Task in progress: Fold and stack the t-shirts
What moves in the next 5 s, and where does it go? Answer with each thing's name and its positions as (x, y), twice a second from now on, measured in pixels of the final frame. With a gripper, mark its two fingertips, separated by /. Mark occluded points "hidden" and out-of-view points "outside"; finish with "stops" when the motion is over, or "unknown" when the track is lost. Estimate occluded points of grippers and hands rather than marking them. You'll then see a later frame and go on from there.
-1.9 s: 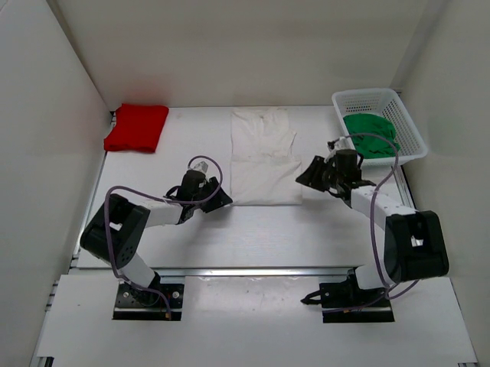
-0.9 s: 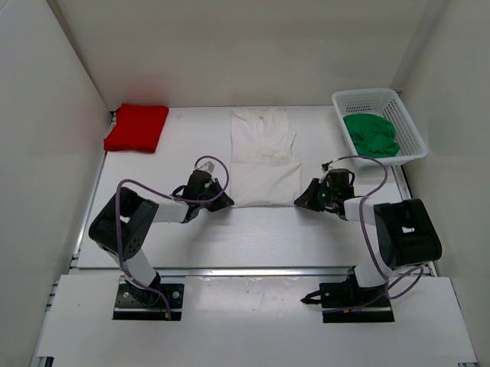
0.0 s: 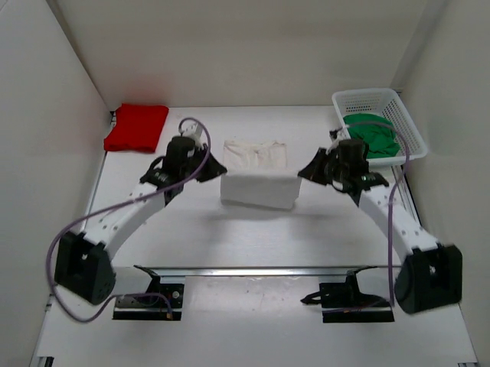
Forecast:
white t-shirt: (258, 174) (256, 163) (257, 161) (257, 161) (257, 161) (257, 161) (258, 161) (258, 162) (247, 161) (216, 144) (186, 127)
robot's left gripper: (225, 170)/(225, 170) (217, 148)/(218, 148) (203, 157)/(214, 149) (223, 166)/(234, 159) (221, 164)/(227, 159) (232, 143)/(234, 142) (243, 139)/(244, 138) (234, 140)/(237, 136) (208, 171)/(219, 162) (233, 168)/(238, 165) (247, 121)/(247, 121)
robot's right gripper: (299, 175)/(301, 175) (284, 136)/(286, 137) (283, 131)/(292, 134) (291, 160)/(293, 161) (294, 163)/(296, 163) (280, 174)/(281, 174) (282, 178)/(284, 178) (282, 178)/(284, 179) (277, 166)/(285, 168) (279, 175)/(287, 176) (284, 186)/(291, 188)

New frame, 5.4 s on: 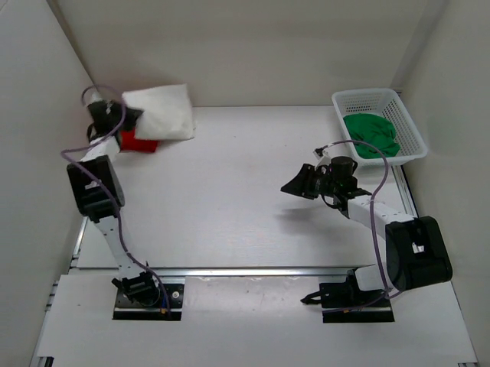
white t-shirt: (162, 113) (155, 119) (148, 124) (142, 128) stops
green t-shirt: (371, 136) (371, 136) (371, 136) (368, 134) (345, 119) (322, 105) (276, 153) (262, 189) (264, 194) (263, 183) (263, 181)
folded red t-shirt: (137, 128) (134, 130) (132, 133) stops
robot's left gripper: (142, 116)/(144, 111) (122, 155)/(124, 136) (198, 148)/(213, 137) (243, 221)/(256, 221) (237, 222)/(250, 223) (233, 201)/(245, 199) (194, 177)/(204, 170) (207, 205)/(220, 201) (201, 208)/(218, 207) (213, 211)/(230, 212) (240, 205)/(258, 211)
robot's right gripper: (281, 189)/(287, 190) (275, 192)/(283, 194) (315, 129)/(318, 130) (364, 130)/(379, 135) (361, 130)/(364, 131) (357, 45)/(360, 45) (316, 73)/(318, 72) (297, 143)/(299, 144) (289, 140)/(291, 141) (265, 102)/(271, 102) (285, 143)/(290, 142)

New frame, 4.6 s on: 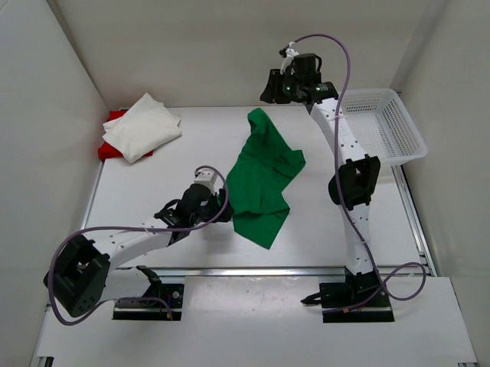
green t-shirt: (263, 179) (263, 181) (262, 181) (263, 179) (243, 168) (228, 170) (224, 172) (209, 153) (177, 136) (204, 158) (234, 166)
robot's left gripper: (216, 209)/(233, 210) (240, 205)/(259, 212) (274, 198)/(290, 211) (278, 200)/(278, 200) (228, 144)/(228, 144) (205, 155)/(205, 155) (208, 156)/(208, 156) (196, 122)/(196, 122) (113, 13)/(113, 13) (230, 46)/(230, 46) (228, 143)/(242, 140)
robot's right gripper: (262, 99)/(269, 99) (294, 159)/(300, 159) (304, 207)/(310, 209) (303, 215)/(309, 217) (279, 220)/(291, 221) (248, 195)/(261, 196) (224, 200)/(233, 200) (231, 187)/(232, 187) (217, 113)/(219, 111) (261, 165)/(262, 166) (288, 174)/(297, 179)

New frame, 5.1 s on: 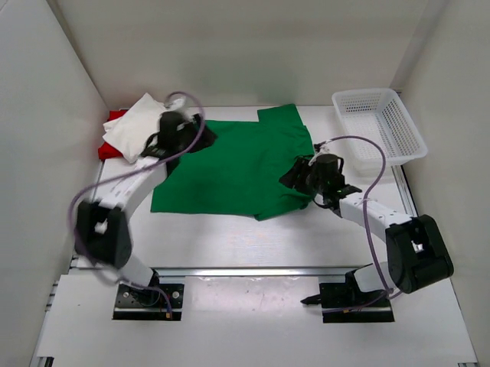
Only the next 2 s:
robot's left gripper: (206, 140)/(217, 137) (167, 204)/(176, 197) (161, 207)/(170, 199) (164, 206)/(171, 197) (165, 202)/(171, 194)
robot's right gripper: (281, 179)/(291, 183) (304, 208)/(317, 214) (299, 204)/(301, 204) (296, 174)/(298, 174) (287, 167)/(289, 167)

